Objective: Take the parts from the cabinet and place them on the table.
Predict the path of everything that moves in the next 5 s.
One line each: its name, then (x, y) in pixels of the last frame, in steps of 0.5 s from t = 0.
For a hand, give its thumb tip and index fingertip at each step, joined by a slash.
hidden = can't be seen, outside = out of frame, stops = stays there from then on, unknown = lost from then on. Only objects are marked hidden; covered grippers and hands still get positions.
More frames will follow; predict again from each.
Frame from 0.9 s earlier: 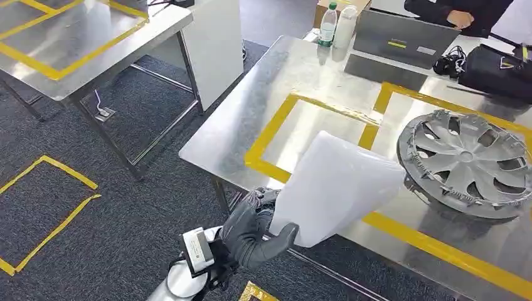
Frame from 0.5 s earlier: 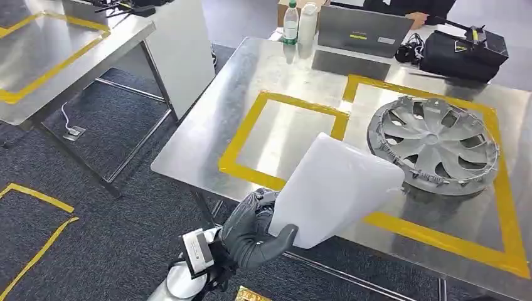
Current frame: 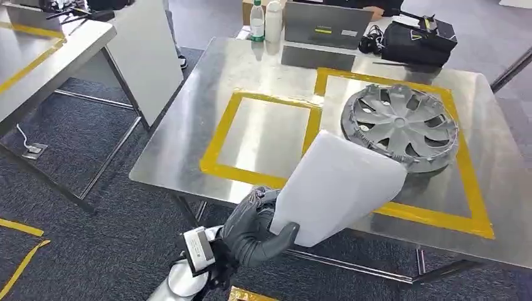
white curved plastic cover: (333, 187) (335, 190) (338, 191) (340, 188) (324, 178) (295, 165) (256, 157) (212, 141) (194, 136) (186, 146) (182, 141)
left robot hand: (294, 226)/(296, 197) (296, 229)/(298, 199) (297, 229)/(300, 199) (306, 220)/(306, 192) (303, 199)/(302, 175) (289, 177)/(290, 156) (256, 165)/(258, 146) (214, 150)/(214, 129) (194, 146)/(191, 125) (190, 148)/(190, 121) (187, 145)/(184, 117)

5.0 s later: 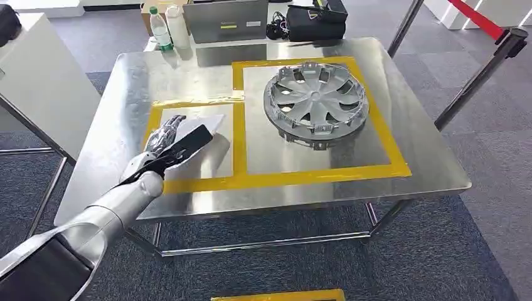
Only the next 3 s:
white curved plastic cover: (182, 141) (184, 141) (181, 143) (184, 142) (181, 138) (175, 127) (179, 117)
left robot hand: (187, 145)/(184, 117) (193, 120)/(192, 96) (136, 126)/(175, 62) outside outside outside outside

